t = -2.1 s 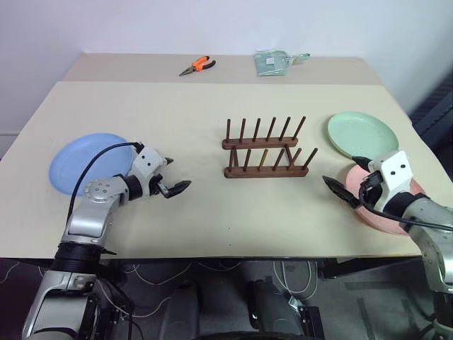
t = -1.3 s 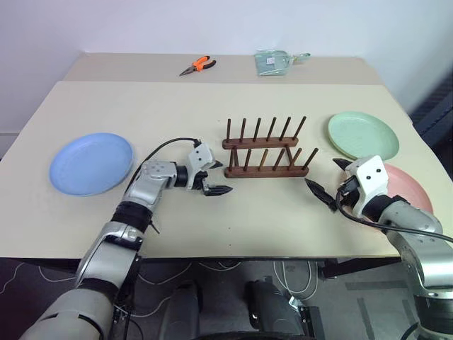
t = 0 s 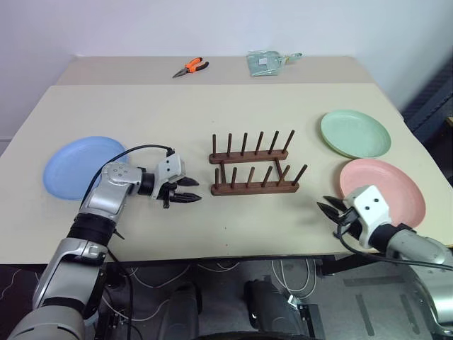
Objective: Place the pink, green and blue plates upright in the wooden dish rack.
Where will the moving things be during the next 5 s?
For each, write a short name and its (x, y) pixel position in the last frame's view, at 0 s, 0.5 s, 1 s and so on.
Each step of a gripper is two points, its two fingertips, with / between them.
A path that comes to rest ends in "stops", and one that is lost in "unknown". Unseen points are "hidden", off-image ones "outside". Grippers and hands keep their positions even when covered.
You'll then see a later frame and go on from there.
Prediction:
wooden dish rack: (254, 166) (260, 162) (262, 147) stops
pink plate: (388, 198) (388, 198) (388, 198) (392, 198) (397, 164) (359, 92) (313, 80) (306, 98) (303, 114) (297, 123) (297, 123)
green plate: (362, 136) (362, 136) (362, 136) (362, 136) (362, 136) (362, 136) (362, 136) (362, 136) (360, 135) (357, 133) (370, 127)
left gripper: (199, 184)/(202, 198) (232, 190)/(234, 193) (234, 173)/(235, 176) (240, 186)/(242, 189) (242, 182)/(243, 185) (235, 174)/(236, 176) (233, 173)/(234, 175) (233, 175)/(234, 178) (233, 177)/(234, 179) (234, 178)/(235, 181) (235, 179)/(237, 182)
right gripper: (316, 202)/(323, 196) (289, 190)/(294, 186) (296, 178)/(302, 172) (347, 199)/(361, 186) (371, 180)/(378, 174) (343, 108)/(349, 103) (315, 77)/(317, 74) (314, 88)/(316, 84) (331, 124)/(341, 113) (351, 162)/(368, 146) (359, 155)/(365, 147)

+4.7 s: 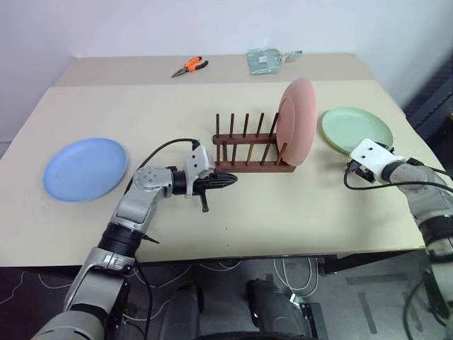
green plate: (357, 132) (379, 123) (383, 30) (341, 63) (298, 96) (265, 123) stops
blue plate: (87, 168) (87, 168) (87, 168) (87, 168) (87, 168) (87, 168) (87, 168) (90, 161) (142, 123) (169, 110) (196, 98)
left gripper: (236, 177)/(238, 180) (234, 181)/(236, 183) (217, 175)/(219, 178) (217, 175)/(218, 178) (216, 176)/(217, 179) (207, 166)/(212, 176) (78, 136)/(81, 146) (65, 172)/(69, 177) (101, 113)/(105, 119) (62, 79)/(79, 79) (23, 45)/(53, 39)
right gripper: (352, 156)/(362, 144) (363, 155)/(367, 149) (365, 58)/(370, 55) (331, 79)/(343, 69) (297, 100)/(315, 84) (272, 125)/(297, 96) (240, 183)/(254, 144) (236, 188)/(248, 150) (224, 182)/(237, 141) (211, 160)/(218, 135) (197, 137)/(199, 128)

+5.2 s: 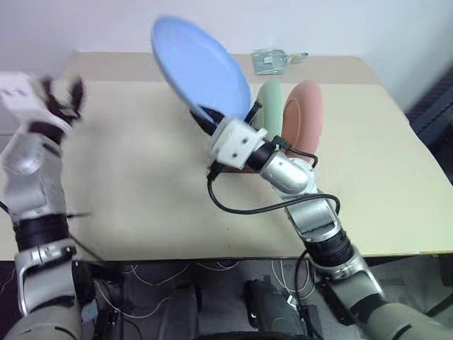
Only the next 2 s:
blue plate: (201, 73) (214, 79) (231, 95) (242, 113) (237, 115)
left gripper: (47, 78)/(79, 76) (169, 138)/(187, 149) (173, 142)/(191, 154) (180, 144)/(197, 156) (182, 144)/(198, 156)
right gripper: (190, 110)/(199, 106) (206, 89)/(212, 89) (223, 95)/(228, 94) (235, 103)/(241, 102) (221, 85)/(244, 83)

